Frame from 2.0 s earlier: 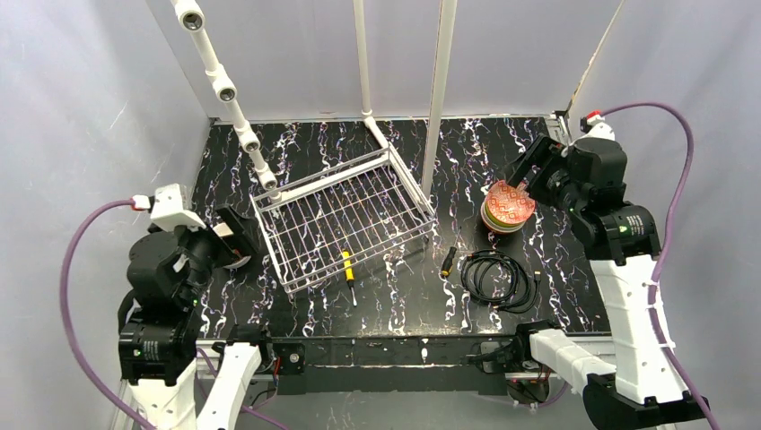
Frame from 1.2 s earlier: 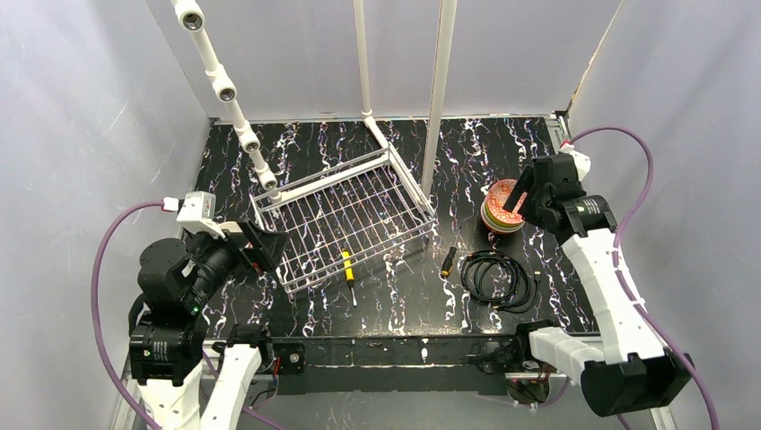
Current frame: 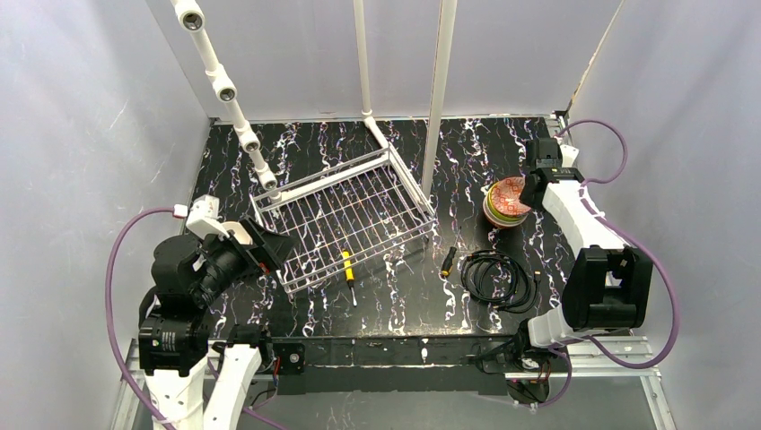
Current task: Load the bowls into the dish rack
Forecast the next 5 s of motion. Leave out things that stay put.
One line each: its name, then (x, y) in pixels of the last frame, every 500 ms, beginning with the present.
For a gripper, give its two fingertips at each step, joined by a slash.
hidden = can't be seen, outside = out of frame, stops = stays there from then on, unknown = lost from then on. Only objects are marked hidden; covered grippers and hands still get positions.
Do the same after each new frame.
red and blue patterned bowl: (511, 197) (510, 196) (508, 182) (494, 186) (480, 191) (443, 207) (412, 214) (396, 220) (388, 221) (376, 223) (368, 226)
robot's left gripper: (267, 247)/(296, 237) (267, 245)/(296, 232) (263, 240)/(293, 225) (257, 244)/(288, 230) (262, 248)/(293, 236) (304, 229)/(324, 221) (363, 228)/(391, 225) (369, 219)/(381, 217) (364, 223)/(367, 222) (354, 226)/(356, 226) (355, 225)/(357, 225)
robot's right gripper: (536, 207)/(537, 207) (533, 205)/(533, 205) (529, 192)/(529, 192) (520, 188)/(520, 188) (512, 190)/(512, 190) (450, 214)/(450, 214) (427, 218)/(427, 218) (411, 220)/(411, 220) (405, 219)/(405, 219) (391, 217)/(409, 210) (376, 245)/(382, 219)

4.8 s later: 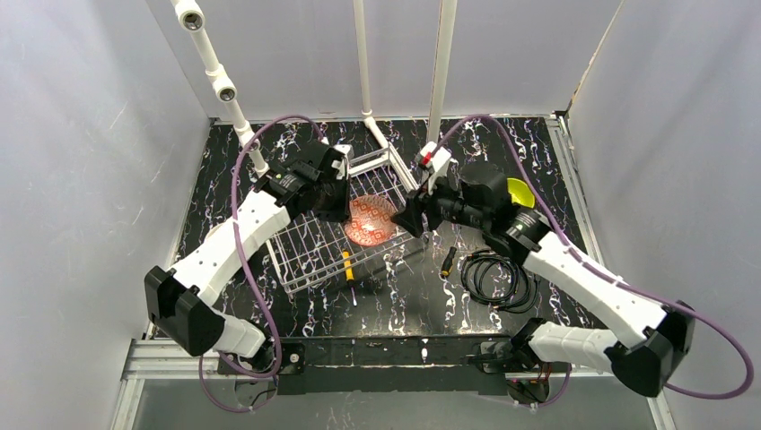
red and blue patterned bowl: (370, 221) (365, 232) (361, 240) (364, 241) (365, 239) (336, 226) (305, 219) (287, 218) stops
robot's left gripper: (349, 220)/(351, 220) (354, 230)/(356, 231) (347, 234)/(349, 235) (343, 233)/(352, 236) (298, 207)/(335, 210) (227, 219)/(270, 205) (219, 225)/(260, 210) (223, 220)/(265, 208) (230, 219)/(272, 207) stops
robot's right gripper: (390, 218)/(405, 202) (373, 263)/(374, 237) (370, 272)/(369, 259) (361, 269)/(361, 269) (363, 265)/(363, 265) (323, 226)/(323, 226) (288, 214)/(288, 214) (282, 200)/(282, 200) stops

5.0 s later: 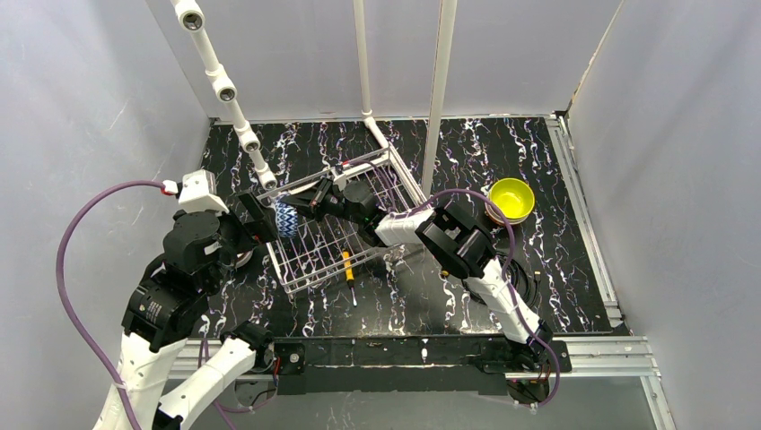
red and blue patterned bowl: (285, 219) (286, 221) (287, 225) (288, 232) (292, 236) (302, 236) (305, 236) (305, 238) (297, 235) (286, 227) (284, 223)
robot's right gripper: (283, 201)/(283, 201) (283, 203)/(283, 203) (286, 205)/(286, 205) (281, 217)/(281, 217) (286, 217)/(290, 228) (301, 214)/(312, 228) (316, 208)/(333, 214) (304, 245)/(322, 228) (303, 250)/(318, 232) (294, 238)/(305, 225) (289, 234)/(303, 220)

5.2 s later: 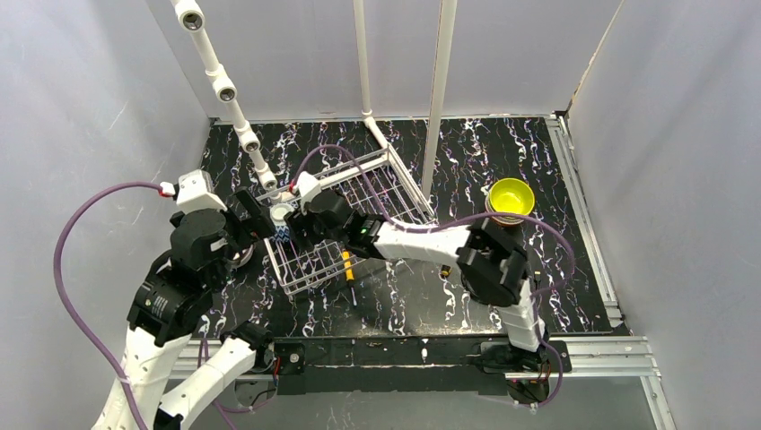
tan bowl with white interior: (230, 242) (230, 242) (230, 242) (230, 242) (232, 242) (232, 232) (230, 210) (265, 191) (311, 220) (310, 228) (307, 233)
robot's left gripper: (225, 221)/(266, 206) (209, 189)/(245, 177) (188, 234)/(218, 207) (213, 271)/(231, 247) (218, 266)/(225, 254) (216, 260)/(217, 258) (204, 228)/(206, 226) (252, 201)/(254, 199) (295, 224)/(298, 223) (290, 229)/(293, 229) (290, 232)/(292, 232)
robot's right gripper: (290, 233)/(308, 218) (324, 216)/(345, 206) (342, 221)/(363, 211) (342, 232)/(362, 222) (336, 228)/(355, 219) (338, 224)/(358, 216) (340, 223)/(361, 214) (332, 232)/(345, 210) (313, 259)/(313, 225) (318, 277)/(312, 251) (312, 265)/(310, 257)

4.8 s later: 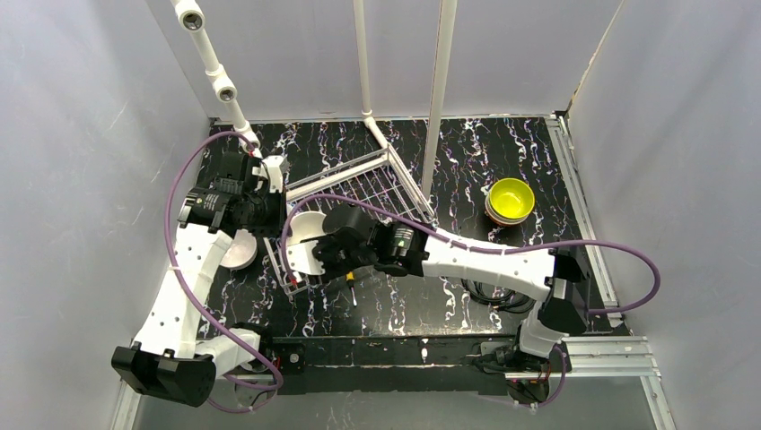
tan bowl with white interior: (307, 233) (309, 233) (312, 237) (322, 239) (332, 209) (320, 219) (305, 239) (298, 248) stops
robot's left gripper: (289, 233)/(291, 233) (292, 232)/(294, 232) (278, 223)/(304, 227) (247, 215)/(289, 212) (210, 214)/(254, 201) (216, 215)/(259, 203) stops
robot's right gripper: (316, 268)/(313, 254) (312, 266)/(311, 262) (313, 266)/(313, 266) (324, 272)/(324, 272) (322, 231)/(322, 231) (306, 220)/(306, 220) (289, 221)/(289, 221) (288, 234)/(288, 235) (290, 234)/(290, 234) (295, 231)/(295, 234) (298, 232)/(298, 232)

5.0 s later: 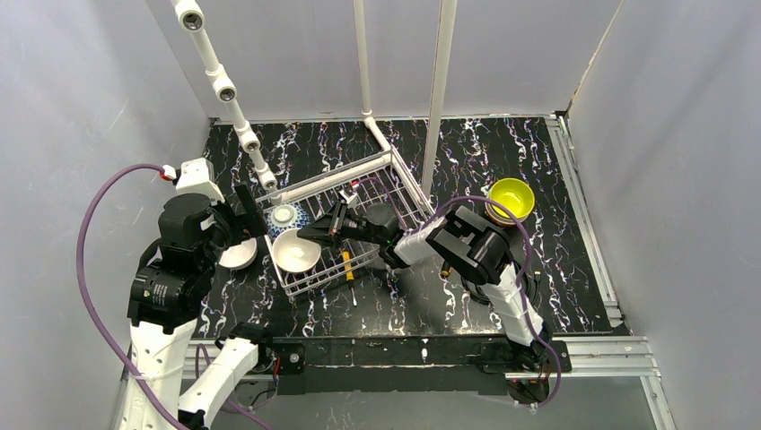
tan bowl with white interior: (296, 251) (295, 250) (295, 249) hidden hidden (293, 254) (303, 240) (289, 246) (292, 253) (300, 253) (315, 254)
robot's left gripper: (216, 218)/(260, 208) (211, 221)/(256, 209) (172, 227)/(218, 205) (162, 230)/(208, 206) (162, 230)/(210, 206) (164, 226)/(211, 204) stops
robot's right gripper: (298, 232)/(298, 232) (294, 224)/(298, 225) (284, 261)/(289, 249) (295, 271)/(297, 259) (291, 272)/(291, 272) (290, 275)/(290, 275) (295, 234)/(295, 234) (282, 232)/(282, 232) (288, 242)/(288, 242) (298, 237)/(298, 237) (311, 230)/(315, 237)

